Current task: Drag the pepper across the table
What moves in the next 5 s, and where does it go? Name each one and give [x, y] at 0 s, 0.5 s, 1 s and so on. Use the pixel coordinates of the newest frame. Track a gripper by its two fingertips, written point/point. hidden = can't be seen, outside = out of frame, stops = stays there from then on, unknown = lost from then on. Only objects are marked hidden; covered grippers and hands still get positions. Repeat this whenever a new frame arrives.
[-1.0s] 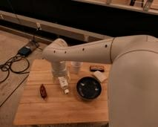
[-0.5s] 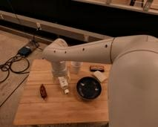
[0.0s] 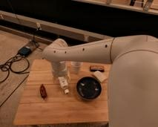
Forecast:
dark red pepper: [43, 92] [43, 92] [43, 92] [43, 92] [43, 92] [43, 92] [43, 92] [43, 92] [43, 92] [43, 93] [43, 98]
robot's right gripper: [56, 84]/[71, 82] [56, 84]/[71, 82] [55, 84]/[71, 82] [53, 87]/[68, 84] [45, 93]/[60, 88] [39, 101]/[54, 94] [37, 104]/[52, 98] [37, 104]/[51, 98] [38, 101]/[50, 96] [43, 100]/[47, 98] [43, 106]/[47, 104]

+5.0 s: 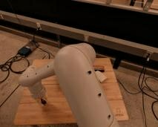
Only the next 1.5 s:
dark red pepper: [43, 98] [43, 106] [43, 113] [41, 118]
robot's right gripper: [43, 106]/[47, 104] [43, 114]/[47, 112] [43, 122]/[47, 119] outside/[45, 124]

